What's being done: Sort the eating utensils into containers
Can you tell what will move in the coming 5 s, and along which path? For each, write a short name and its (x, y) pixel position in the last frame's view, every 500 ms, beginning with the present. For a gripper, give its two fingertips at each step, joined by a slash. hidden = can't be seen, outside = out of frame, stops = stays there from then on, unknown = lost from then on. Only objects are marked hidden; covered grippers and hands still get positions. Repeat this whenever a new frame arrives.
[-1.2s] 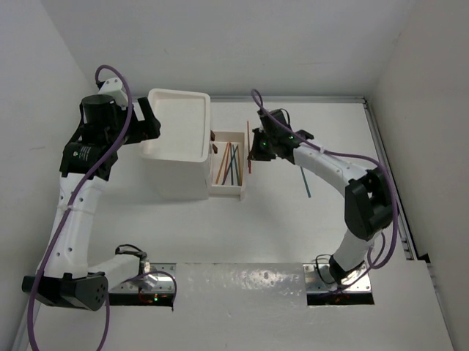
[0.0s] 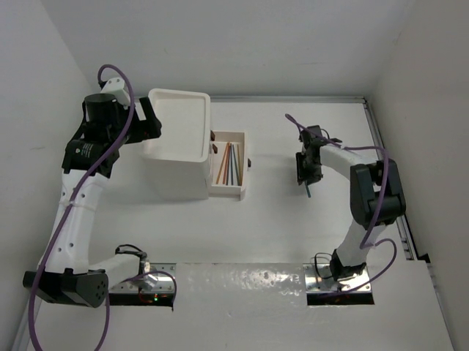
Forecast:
teal chopstick: (304, 178) (299, 172) (281, 162) (237, 156) (235, 155) (235, 155) (235, 155) (231, 154) (229, 154) hidden hidden
white drawer with brown handle: (228, 164) (228, 164) (228, 164) (228, 164) (228, 164) (228, 164) (227, 164) (224, 162) (221, 162) (205, 161) (202, 161)
robot's left gripper: (133, 127)/(158, 123) (133, 127)/(158, 123) (131, 124)/(156, 120) (134, 124)/(158, 121) (144, 123)/(158, 122) (149, 123)/(160, 123) (149, 123)/(159, 122) (151, 121)/(157, 121) (154, 120)/(157, 120) stops
robot's right gripper: (302, 183)/(308, 183) (307, 187)/(307, 187) (272, 156)/(272, 156) (231, 159)/(237, 160) (264, 138)/(265, 139) (262, 154)/(263, 154) (249, 148)/(250, 148) (250, 156)/(252, 156) (243, 155)/(245, 155) (222, 155)/(223, 155) (223, 160)/(227, 161)

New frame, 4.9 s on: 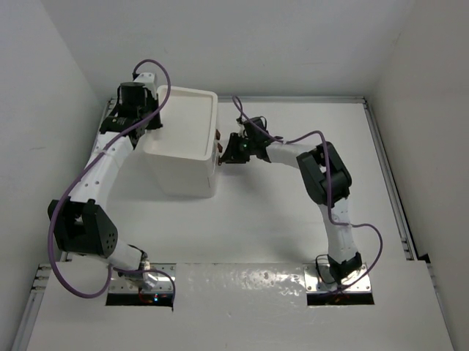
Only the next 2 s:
robot's left gripper: (156, 118)/(159, 118) (138, 97)/(158, 96) (106, 130)/(135, 124) (106, 163)/(137, 154) (109, 177)/(138, 167)
robot's right gripper: (222, 160)/(226, 160) (272, 124)/(290, 124) (310, 148)/(340, 149) (324, 171)/(354, 174) (330, 183)/(360, 187)

